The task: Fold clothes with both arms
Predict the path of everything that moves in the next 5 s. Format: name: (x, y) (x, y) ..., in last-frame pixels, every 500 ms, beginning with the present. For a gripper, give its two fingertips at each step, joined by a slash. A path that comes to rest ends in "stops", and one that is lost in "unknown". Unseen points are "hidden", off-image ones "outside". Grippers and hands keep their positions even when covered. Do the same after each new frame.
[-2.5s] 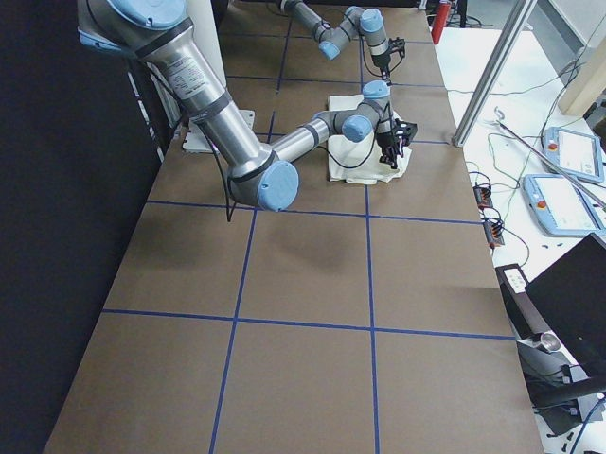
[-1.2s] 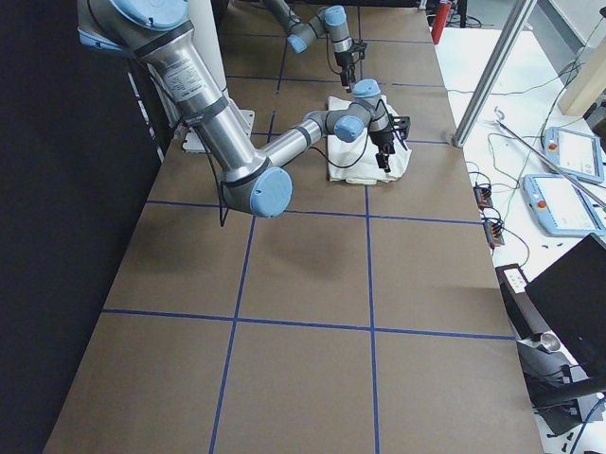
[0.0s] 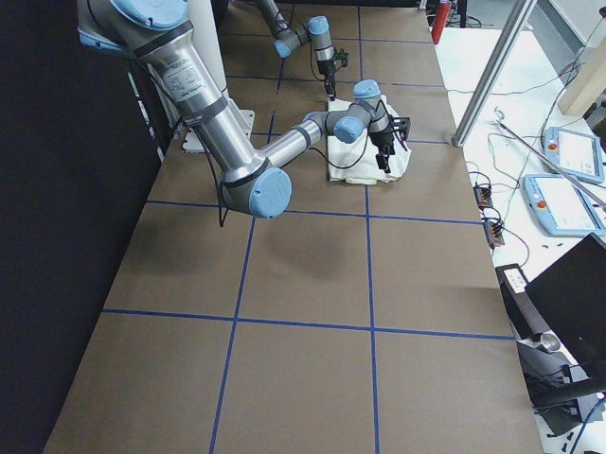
cream white garment: (366, 140) (365, 138) (363, 137) (361, 135) (372, 122) (383, 118) (388, 116) stops
robot's left gripper: (334, 98)/(333, 102) (331, 101)/(330, 104) (331, 102)/(331, 102) (345, 89)/(345, 89) (386, 79)/(386, 79) (414, 79)/(414, 79) (412, 65)/(409, 76) (408, 60)/(403, 72) stops
robot's right gripper: (393, 156)/(388, 173) (393, 157)/(388, 173) (392, 157)/(388, 174) (392, 157)/(388, 173) (393, 155)/(388, 172) (392, 147)/(387, 164) (388, 137)/(380, 153) (384, 131)/(378, 141) (383, 135)/(379, 144) (381, 140)/(378, 148) (381, 141)/(378, 148)

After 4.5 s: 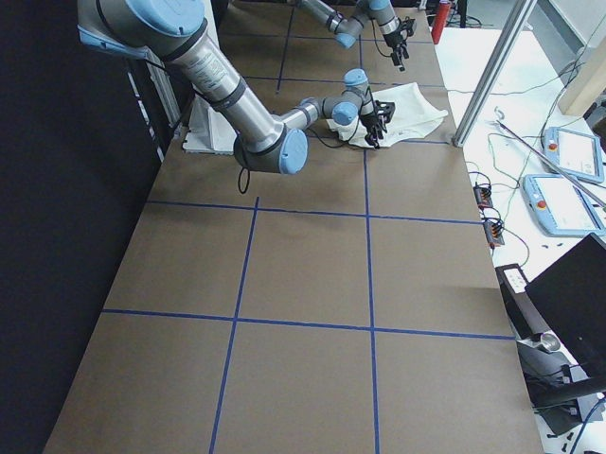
cream white garment: (388, 116) (388, 116) (388, 116) (388, 116) (386, 120) (381, 126) (368, 137) (357, 147) stops
robot's right gripper: (381, 140)/(378, 148) (380, 141)/(378, 148) (379, 143)/(377, 147) (378, 144)/(377, 145) (375, 141)/(375, 141) (349, 151)/(349, 151) (328, 165)/(328, 165) (324, 162)/(323, 166) (317, 130)/(318, 147) (311, 124)/(314, 140) (297, 142)/(304, 151)

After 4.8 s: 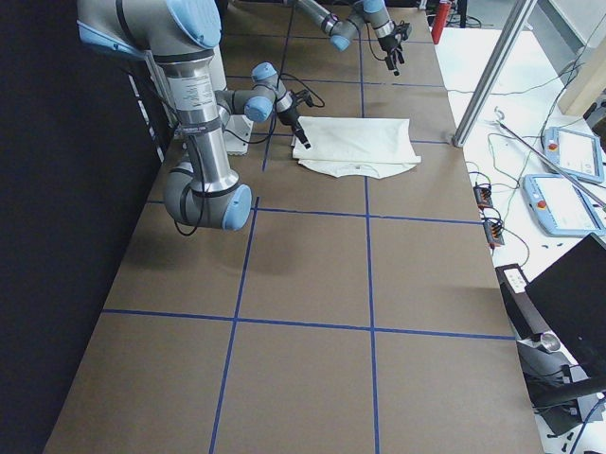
robot's left gripper: (402, 65)/(397, 76) (402, 65)/(397, 77) (402, 66)/(397, 77) (402, 66)/(396, 77) (401, 66)/(396, 77) (401, 66)/(396, 77) (401, 66)/(396, 77) (401, 66)/(396, 77) (401, 66)/(396, 77) (394, 73)/(390, 82) (359, 91)/(356, 96)
robot's right gripper: (303, 137)/(309, 148) (292, 145)/(298, 152) (293, 150)/(299, 154) (294, 151)/(299, 154) (296, 150)/(299, 152) (299, 150)/(299, 150) (302, 153)/(302, 153) (294, 161)/(294, 161) (292, 160)/(292, 162) (306, 136)/(305, 151) (313, 129)/(308, 150)

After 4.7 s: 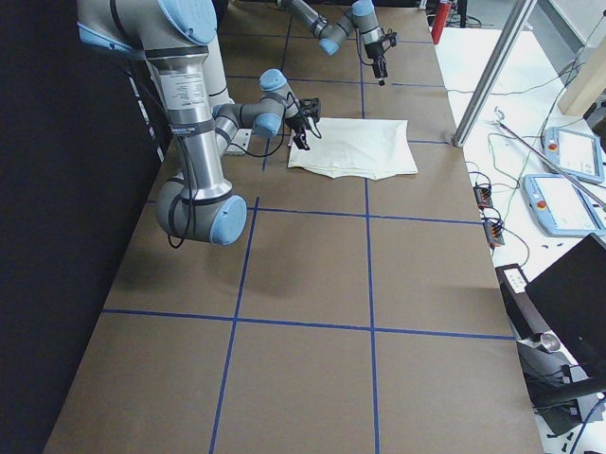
robot's left gripper: (385, 79)/(382, 87) (339, 97)/(337, 101) (299, 111)/(300, 114) (294, 116)/(295, 119) (295, 117)/(297, 120) (297, 117)/(298, 120) (297, 118)/(298, 121) stops
robot's right gripper: (310, 131)/(308, 149) (314, 131)/(308, 153) (317, 135)/(309, 156) (318, 137)/(310, 158) (318, 139)/(311, 160) (318, 140)/(311, 161) (318, 141)/(311, 162) (318, 141)/(311, 162) (319, 143)/(311, 164) (319, 151)/(310, 171) (315, 160)/(305, 176)

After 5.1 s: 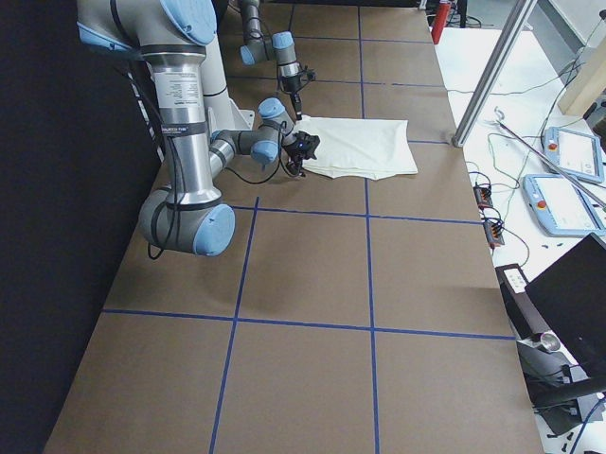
cream white garment: (352, 148) (352, 148) (352, 148) (352, 148) (352, 148) (352, 148) (352, 148) (353, 148) (353, 148) (340, 143) (327, 138)
robot's left gripper: (300, 120)/(300, 121) (300, 120)/(300, 120) (300, 120)/(300, 120) (300, 120)/(300, 120) (299, 120)/(300, 120) (299, 120)/(299, 120) (299, 120)/(299, 121) (299, 120)/(299, 120) (299, 120)/(299, 120) (295, 108)/(295, 108) (283, 72)/(283, 72)
robot's right gripper: (315, 160)/(305, 175) (311, 158)/(301, 171) (307, 162)/(297, 175) (314, 162)/(304, 176) (318, 162)/(309, 175) (318, 164)/(310, 176) (318, 163)/(311, 172) (317, 164)/(312, 170) (316, 166)/(315, 166) (314, 153)/(314, 153) (291, 132)/(291, 132)

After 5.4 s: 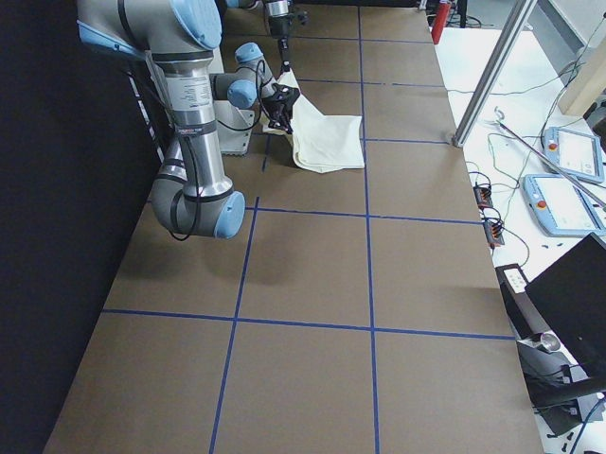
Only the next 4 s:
cream white garment: (317, 134) (326, 137) (335, 139) (339, 143) stops
robot's left gripper: (289, 72)/(289, 73) (319, 75)/(319, 75) (342, 84)/(342, 84) (350, 97)/(350, 97) (352, 96)/(353, 99) (357, 80)/(356, 89) stops
robot's right gripper: (291, 133)/(291, 133) (312, 134)/(312, 135) (332, 145)/(332, 145) (349, 157)/(348, 158) (359, 152)/(355, 159) (358, 122)/(352, 139) (334, 121)/(330, 136) (329, 134)/(327, 147) (335, 136)/(333, 148)

